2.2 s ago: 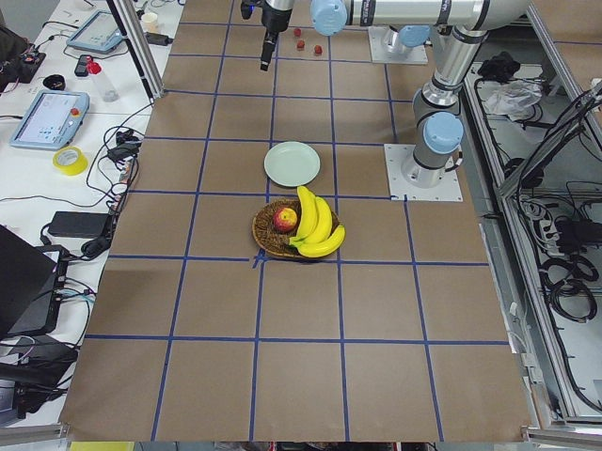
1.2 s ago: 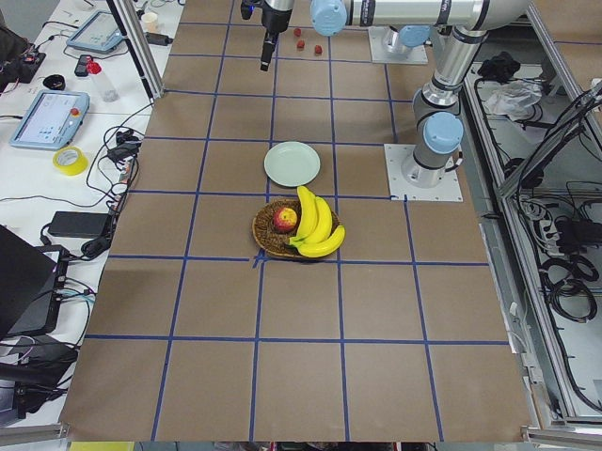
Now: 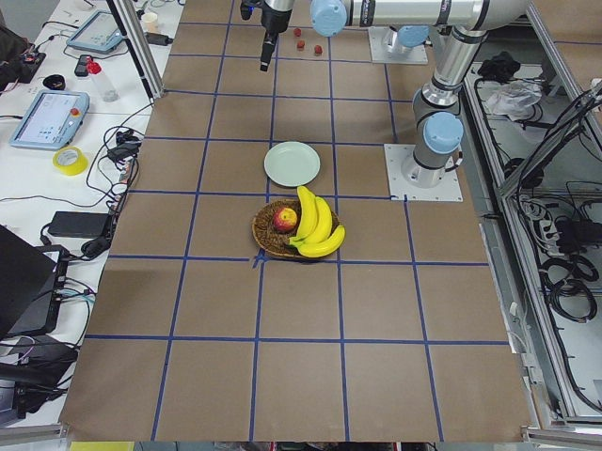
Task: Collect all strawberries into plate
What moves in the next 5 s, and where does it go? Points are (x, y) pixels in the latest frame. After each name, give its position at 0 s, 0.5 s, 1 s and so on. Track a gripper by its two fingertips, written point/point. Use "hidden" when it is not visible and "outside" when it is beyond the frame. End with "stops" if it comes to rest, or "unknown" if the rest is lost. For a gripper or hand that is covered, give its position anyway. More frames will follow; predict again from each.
red strawberry: (297, 32) (297, 32) (297, 32) (297, 32) hidden hidden hidden hidden (294, 102) stops
robot's right gripper: (287, 8)/outside (293, 13)/(296, 1) (300, 32)/(301, 21) (299, 39)/(300, 29) (298, 39)/(299, 32) (293, 32)/(294, 28) (283, 39)/(284, 35) (290, 71)/(293, 67) (295, 103)/(299, 99) (291, 104)/(299, 93) (289, 68)/(298, 56)

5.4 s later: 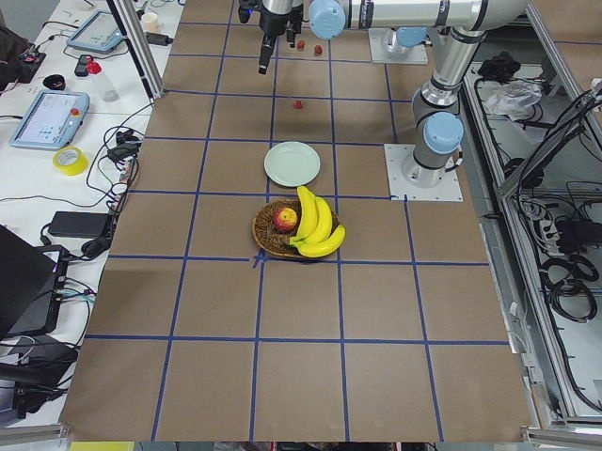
robot's left gripper: (262, 74)/(266, 57) (256, 78)/(260, 59) (268, 90)/(271, 72) (286, 104)/(288, 88) (294, 112)/(296, 97) (299, 113)/(300, 100) (299, 110)/(300, 104) (284, 117)/(285, 111) (268, 143)/(269, 137) (275, 160)/(276, 153) (287, 164)/(288, 157)
robot's right gripper: (294, 49)/(300, 37) (297, 46)/(302, 35) (300, 51)/(303, 43) (301, 50)/(302, 46) (294, 43)/(296, 39) (290, 51)/(293, 46) (288, 64)/(291, 60) (286, 75)/(290, 72) (287, 97)/(292, 94) (285, 108)/(293, 102) (279, 92)/(290, 82)

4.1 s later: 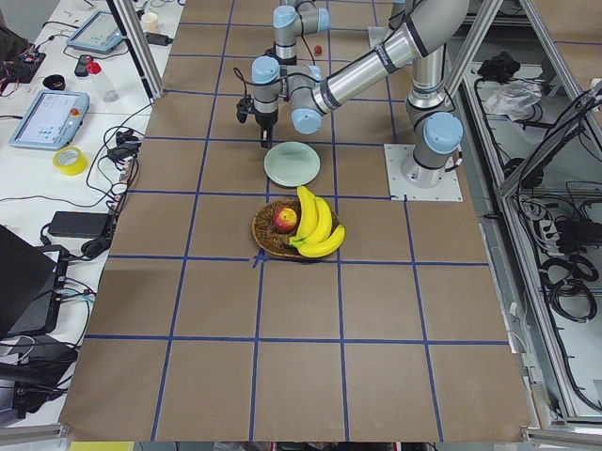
robot's left gripper: (267, 148)/(268, 142) (278, 161)/(279, 154) (288, 164)/(289, 157) (279, 158)/(281, 140) (270, 128)/(270, 107) (279, 113)/(275, 95) (282, 111)/(279, 95) (285, 113)/(284, 98) (289, 115)/(288, 104) (288, 112)/(288, 107) (281, 112)/(281, 107)
robot's right gripper: (287, 102)/(292, 99) (284, 107)/(293, 100) (280, 85)/(290, 74) (288, 58)/(293, 45) (300, 54)/(301, 41) (310, 56)/(310, 44) (316, 56)/(316, 46) (319, 56)/(319, 51) (316, 52)/(317, 48) (310, 49)/(311, 45) (307, 57)/(309, 53)

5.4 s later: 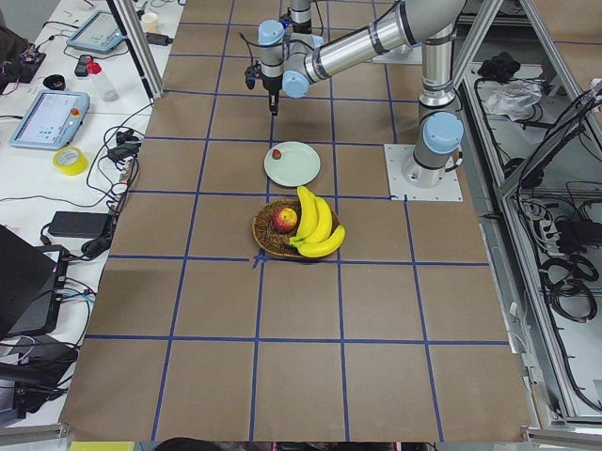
robot's left gripper: (274, 116)/(275, 110) (277, 140)/(278, 135) (288, 162)/(289, 156) (284, 165)/(285, 158) (278, 155)/(282, 137) (284, 124)/(283, 105) (291, 108)/(287, 90) (291, 105)/(286, 87) (292, 106)/(285, 89) (297, 107)/(281, 95) (302, 111)/(282, 106)
robot's right gripper: (304, 66)/(307, 61) (299, 83)/(303, 80) (292, 109)/(297, 106) (287, 113)/(295, 106) (283, 81)/(291, 69) (286, 29)/(290, 16) outside outside outside outside outside

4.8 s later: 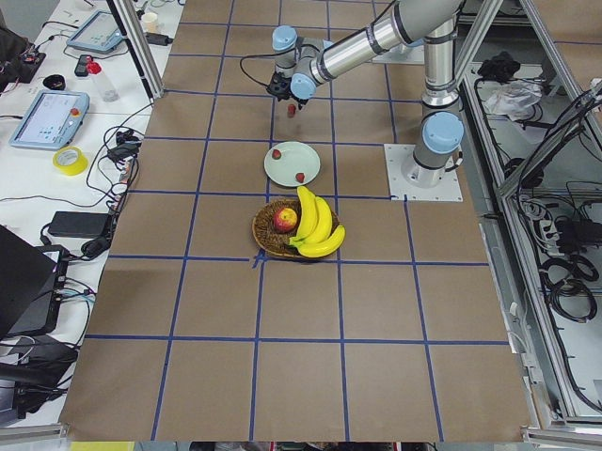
red strawberry: (292, 110) (292, 110) (292, 110) (292, 109) (291, 110) (287, 112) (283, 114) (284, 132) (287, 158) (292, 161) (297, 156)
robot's left gripper: (300, 109)/(281, 102) (304, 111)/(283, 108) (305, 110)/(285, 110) (301, 111)/(288, 111) (297, 111)/(290, 111) (294, 108)/(287, 107) (287, 114)/(280, 111) (285, 138)/(278, 135) (293, 168)/(286, 163) (291, 162)/(285, 158) (293, 160)/(279, 148)

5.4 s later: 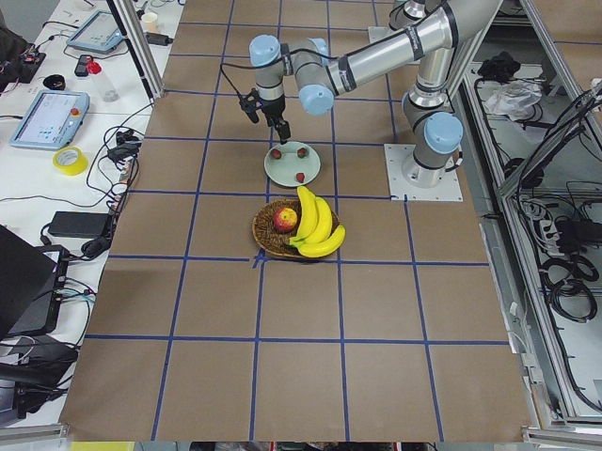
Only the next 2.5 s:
robot's left gripper: (284, 143)/(271, 127) (275, 100)/(269, 82) (269, 81)/(269, 63) (270, 75)/(271, 56) (278, 70)/(278, 51) (280, 67)/(280, 48)

